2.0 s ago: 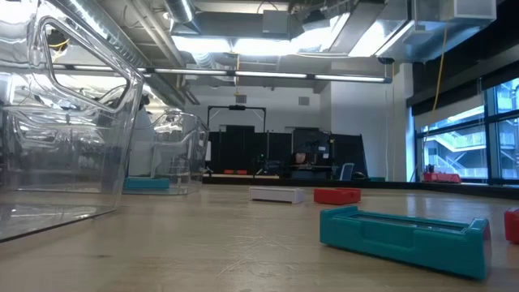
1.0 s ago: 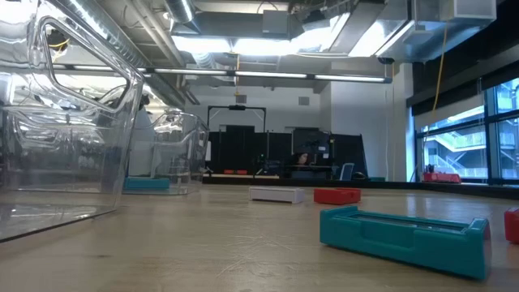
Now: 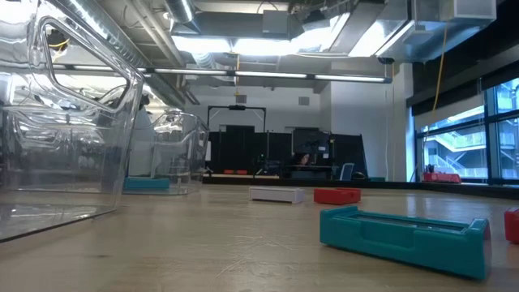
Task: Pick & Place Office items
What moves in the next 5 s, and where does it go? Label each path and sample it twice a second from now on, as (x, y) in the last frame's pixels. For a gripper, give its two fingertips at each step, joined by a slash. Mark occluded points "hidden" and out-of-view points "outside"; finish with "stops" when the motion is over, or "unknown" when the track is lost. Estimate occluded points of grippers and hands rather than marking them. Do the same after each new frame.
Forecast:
robot's left gripper: outside outside outside outside outside outside (103, 17)/outside (141, 40)/(144, 12) (154, 42)/(159, 15) (164, 41)/(169, 16) (167, 42)/(174, 20)
robot's right gripper: outside outside outside outside outside outside/(363, 3) outside/(421, 36) outside outside outside outside

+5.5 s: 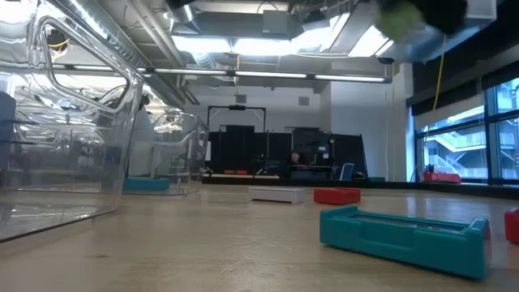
robot's left gripper: (236, 1)/outside outside outside outside outside outside outside outside outside outside (95, 15)/outside
robot's right gripper: (385, 17)/(388, 36) outside outside outside outside outside outside outside outside outside/(374, 19) (348, 14)/(365, 35)

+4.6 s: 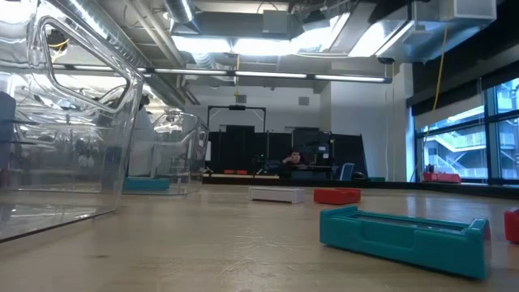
red plastic case: (337, 195) (337, 195) (337, 195) (337, 195) (337, 195) (337, 195) (337, 195) (337, 196) (334, 189) (316, 164) (313, 173)
robot's left gripper: outside (39, 19)/outside outside outside outside outside outside (151, 8)/outside (184, 32)/(200, 12) (199, 49)/(217, 35) (211, 56)/(228, 48)
robot's right gripper: (355, 1)/(371, 22) (345, 17)/(362, 39) (321, 36)/(340, 54) (319, 64)/(336, 74) (335, 76)/(347, 86) (354, 123)/(337, 122) (344, 175)/(306, 167) (368, 208)/(324, 199) (355, 208)/(335, 204) (320, 154)/(313, 154) (308, 83)/(309, 85)

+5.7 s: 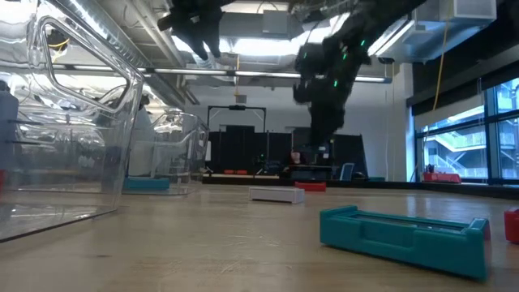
red plastic case: (310, 187) (310, 187) (308, 186) (303, 171) (303, 121) (309, 72) (308, 57) (305, 50) (304, 50) (299, 51) (286, 55)
robot's left gripper: (207, 59)/(218, 57) (194, 49)/(204, 48) (192, 51)/(200, 51) (191, 51)/(201, 51) (201, 49)/(213, 46) (247, 47)/(261, 35) (276, 55)/(291, 38) (291, 58)/(304, 40) (296, 53)/(302, 43) (299, 48)/(303, 42) (302, 43)/(306, 36)
robot's right gripper: (311, 145)/(315, 148) (320, 191)/(319, 187) (318, 190)/(317, 189) (316, 185)/(316, 185) (305, 120)/(308, 122) (316, 79)/(320, 78) (316, 65)/(320, 63) (314, 58)/(317, 56) (314, 58)/(317, 56) (314, 57)/(317, 55) (316, 61)/(321, 58)

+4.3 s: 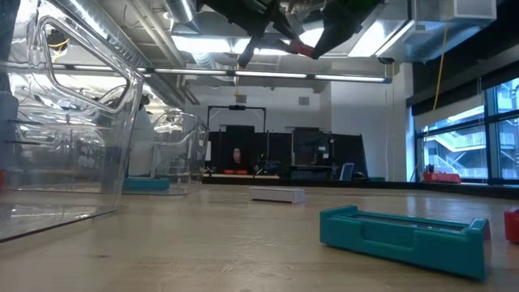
red plastic case: (304, 49) (291, 53) (279, 57) (239, 62) (153, 90) (138, 139) (149, 158) (161, 178) (159, 182) stops
robot's left gripper: (298, 50)/(302, 44) (300, 45)/(304, 39) (297, 49)/(301, 42) (238, 54)/(242, 49) (149, 83)/(155, 81) (127, 132)/(133, 132) (122, 136)/(130, 137) (116, 135)/(132, 136) (144, 90)/(159, 85) (101, 40)/(111, 34) (92, 29)/(95, 20)
robot's right gripper: (314, 58)/(317, 55) (314, 58)/(318, 56) (333, 63)/(337, 61) (376, 56)/(380, 60) (363, 53)/(368, 59) (358, 58)/(364, 62) (354, 61)/(359, 66) (335, 70)/(343, 75) (297, 112)/(304, 112) (268, 146)/(282, 146) (275, 206)/(289, 198)

